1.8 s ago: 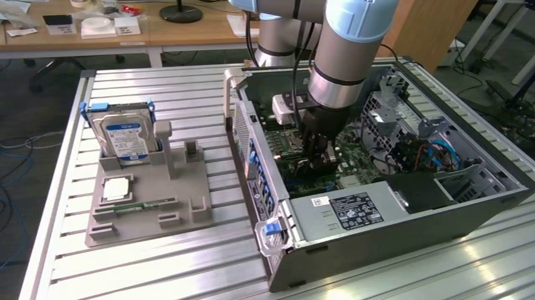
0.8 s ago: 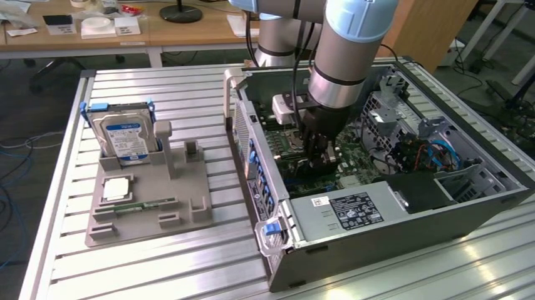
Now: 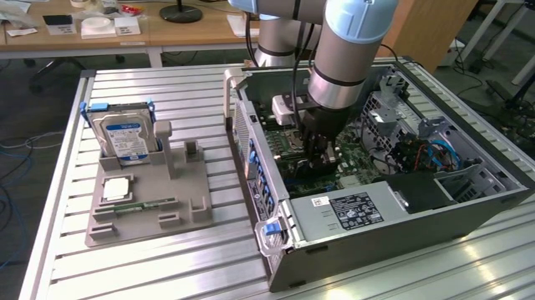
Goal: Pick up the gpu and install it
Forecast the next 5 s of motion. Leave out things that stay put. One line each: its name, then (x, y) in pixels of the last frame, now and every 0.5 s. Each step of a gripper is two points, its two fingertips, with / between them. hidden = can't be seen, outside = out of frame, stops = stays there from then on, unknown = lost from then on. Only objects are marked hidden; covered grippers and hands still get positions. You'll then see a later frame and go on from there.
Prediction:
black robot gripper: (312, 167)/(310, 162) (312, 167)/(310, 163) (312, 168)/(310, 163) (311, 168)/(310, 163) (311, 168)/(309, 163) (311, 169)/(309, 164) (310, 169)/(308, 164) (310, 170)/(308, 164) (311, 172)/(305, 160) (313, 175)/(302, 156) (313, 172)/(302, 152)

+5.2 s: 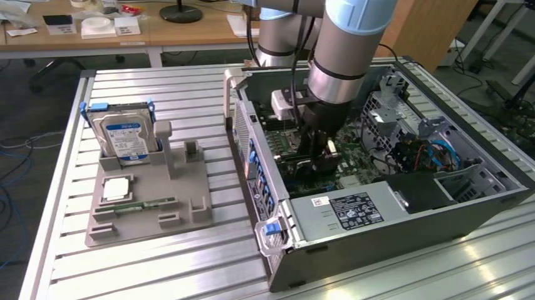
black robot gripper: (313, 170)/(302, 150) (315, 164)/(303, 144) (315, 162)/(304, 141) (315, 159)/(305, 138) (317, 157)/(306, 136) (317, 157)/(306, 136) (317, 157)/(306, 136) (315, 155)/(307, 138) (314, 152)/(308, 141) stops

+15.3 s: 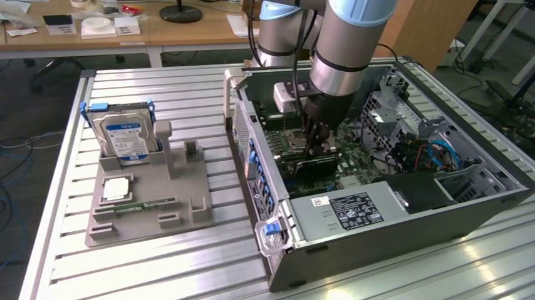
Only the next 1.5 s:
black robot gripper: (308, 158)/(307, 155) (311, 148)/(309, 144) (312, 143)/(310, 139) (313, 142)/(311, 138)

